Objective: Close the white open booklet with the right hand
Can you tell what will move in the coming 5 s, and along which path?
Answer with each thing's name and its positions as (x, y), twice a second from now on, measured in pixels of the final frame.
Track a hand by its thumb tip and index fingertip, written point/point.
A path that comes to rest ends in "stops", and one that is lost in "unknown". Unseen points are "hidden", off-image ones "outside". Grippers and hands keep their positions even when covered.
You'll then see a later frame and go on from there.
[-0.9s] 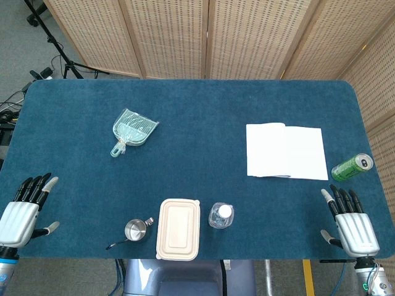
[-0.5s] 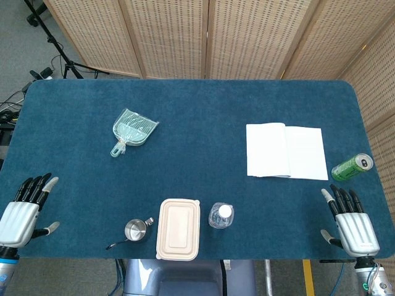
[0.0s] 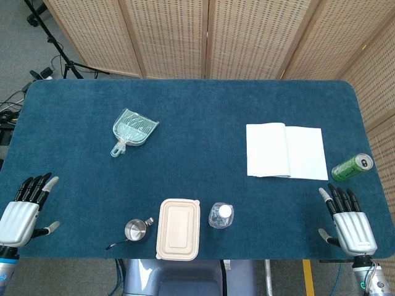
white booklet: (286, 152) (286, 152) (286, 152) (286, 152) (286, 152) (286, 152) (286, 152) (286, 152) (288, 150) (292, 146) (297, 142)
left robot hand: (59, 223)/(58, 178) (59, 223)/(59, 178) (60, 223)/(59, 178) (61, 224)/(60, 179) (62, 224)/(61, 178) (62, 223)/(62, 178) (64, 224)/(64, 179) (65, 225)/(66, 180) (66, 226)/(68, 181) stops
right robot hand: (319, 229)/(320, 189) (305, 216)/(305, 177) (279, 202)/(278, 164) (260, 192)/(259, 155) (258, 188)/(257, 152) (261, 182)/(261, 147) (264, 179)/(265, 144) (265, 177)/(266, 143) (266, 174)/(269, 141) (272, 167)/(276, 139) (280, 161)/(286, 136)

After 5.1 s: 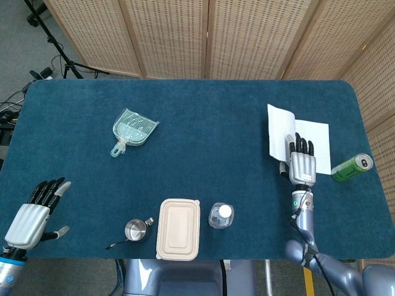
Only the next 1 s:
white booklet: (298, 141) (308, 139) (312, 142)
right robot hand: (281, 160)/(288, 136) (296, 156)/(308, 129) (304, 153)/(319, 126)

